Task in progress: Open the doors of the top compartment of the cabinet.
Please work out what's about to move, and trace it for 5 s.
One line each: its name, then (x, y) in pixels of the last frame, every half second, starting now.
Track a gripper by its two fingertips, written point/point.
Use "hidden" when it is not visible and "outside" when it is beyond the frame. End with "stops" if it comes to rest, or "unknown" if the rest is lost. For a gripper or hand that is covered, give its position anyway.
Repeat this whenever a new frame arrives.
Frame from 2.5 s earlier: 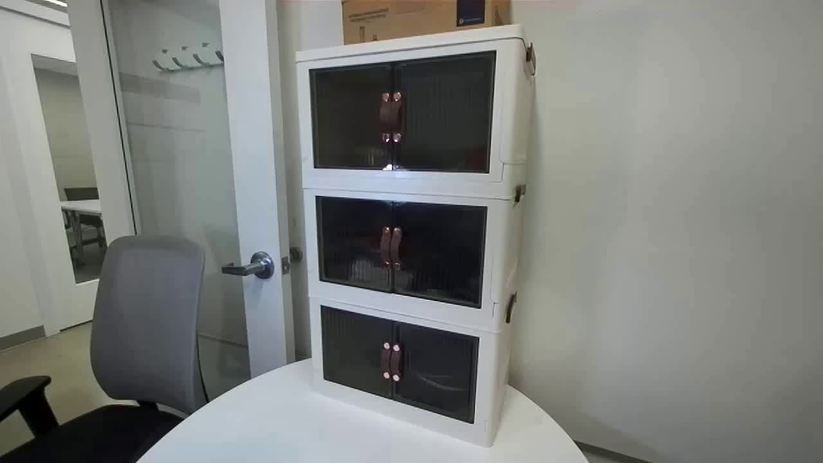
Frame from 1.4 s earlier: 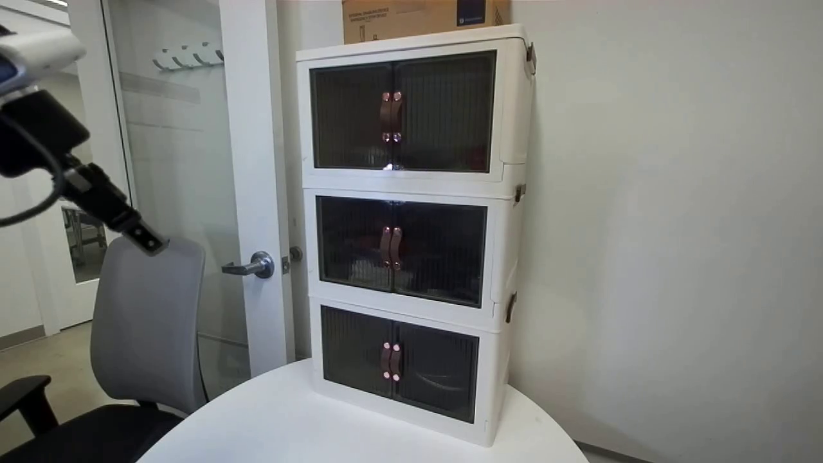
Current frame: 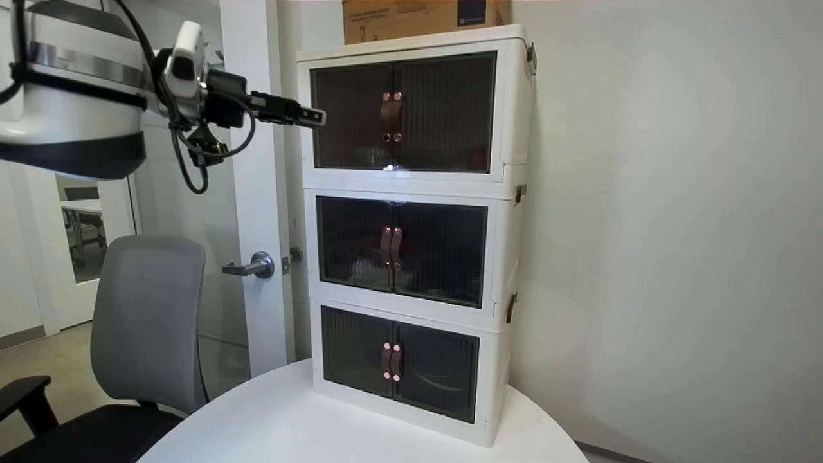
gripper: (324, 119)/(316, 124) (350, 105)/(345, 109) (349, 102)/(344, 106) (349, 102)/(344, 106) (349, 102)/(344, 106) (349, 102)/(344, 106) (349, 102)/(344, 106) (349, 102)/(344, 106) (349, 102)/(344, 106) (352, 98)/(353, 99) (384, 122)/(379, 118)

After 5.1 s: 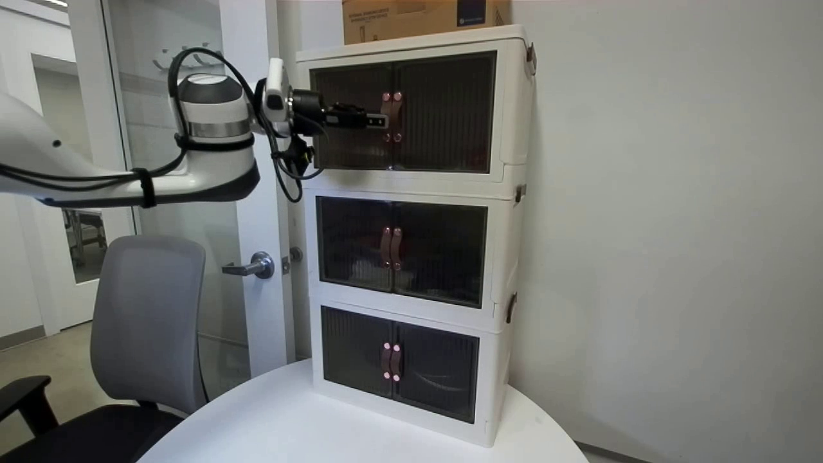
dark translucent cabinet door: (352, 117) (352, 117) (348, 116) (343, 115) (340, 114) (342, 114) (339, 114) (333, 113) (328, 113) (323, 112) (320, 111)
gripper: (386, 122)/(382, 117) (389, 122)/(387, 118) (388, 121)/(388, 120) (375, 120)/(375, 120) (356, 123)/(357, 123) (312, 155)/(313, 155) (296, 169)/(296, 168) (309, 156)/(305, 153) (302, 133)/(293, 129) (289, 86)/(281, 82) (302, 37)/(291, 38)

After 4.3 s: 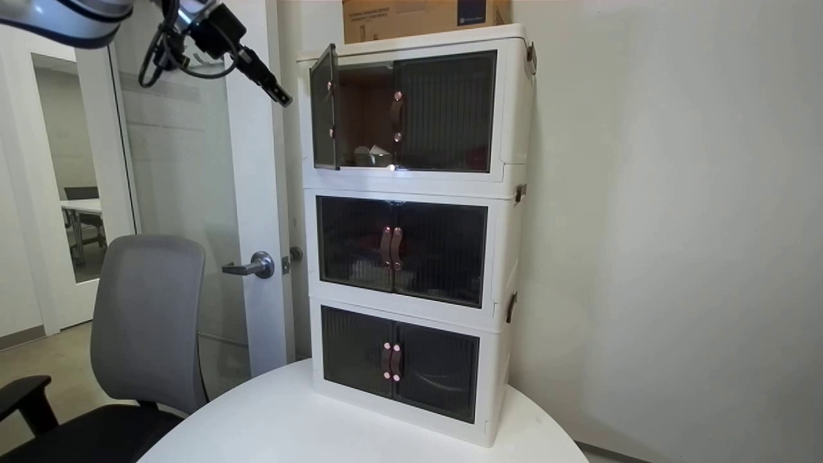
dark translucent cabinet door: (324, 112) (320, 112) (319, 111) (318, 111) (318, 111) (318, 111) (310, 111) (281, 111) (270, 112) stops
gripper: (290, 105)/(282, 101) (296, 52)/(286, 51) (320, 13)/(308, 15) (352, 1)/(347, 5) (346, 28)/(347, 29) (341, 58)/(350, 60) (328, 73)/(336, 75) (308, 81)/(315, 82) (296, 93)/(301, 93) (314, 87)/(317, 86) (355, 60)/(358, 60)

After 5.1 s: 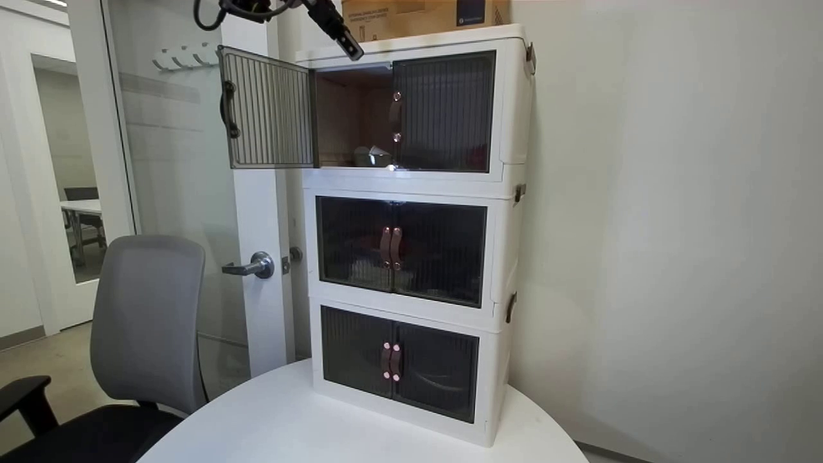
gripper: (359, 59)/(362, 59) (356, 107)/(348, 94) (352, 134)/(348, 117) (342, 138)/(338, 119) (321, 150)/(311, 126) (276, 159)/(266, 135) (305, 170)/(299, 157) (333, 160)/(327, 149) (333, 169)/(326, 157) (333, 171)/(314, 167) (354, 150)/(319, 154)

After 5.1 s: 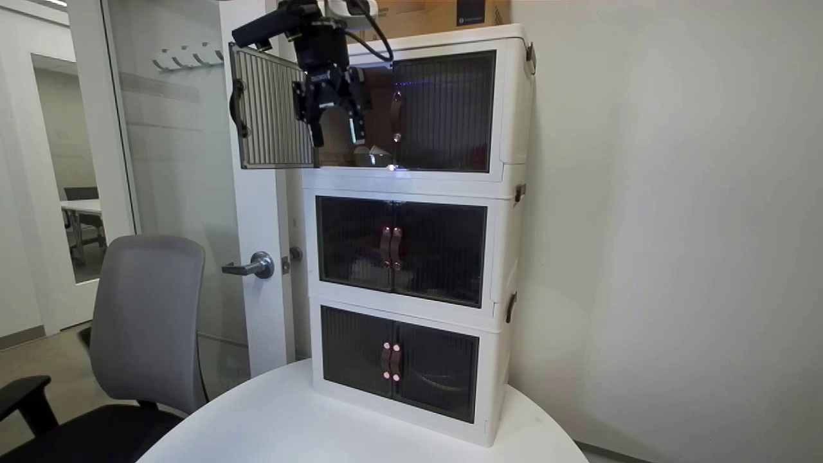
gripper: (359, 147)/(322, 152) (377, 126)/(329, 133) (376, 136)/(324, 138) (371, 141)/(319, 142) (400, 123)/(349, 131) (428, 113)/(377, 123) (414, 120)/(367, 129) (408, 120)/(362, 126) (406, 128)/(361, 134) (394, 127)/(351, 134) (394, 129)/(352, 137)

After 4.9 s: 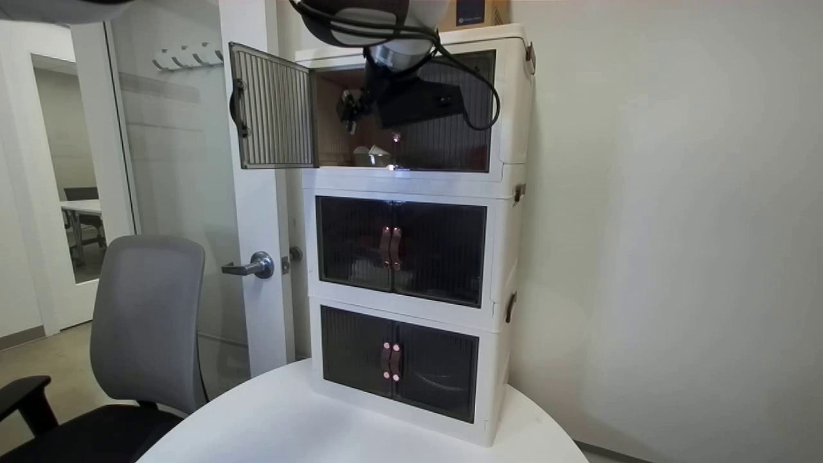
gripper: (394, 128)/(352, 136) (394, 130)/(351, 138) (393, 130)/(351, 138) (393, 130)/(351, 138) (397, 124)/(376, 129) (404, 116)/(388, 120) (392, 125)/(376, 128) (388, 127)/(384, 127) (388, 125)/(383, 125) (410, 114)/(383, 115) (432, 109)/(383, 108)

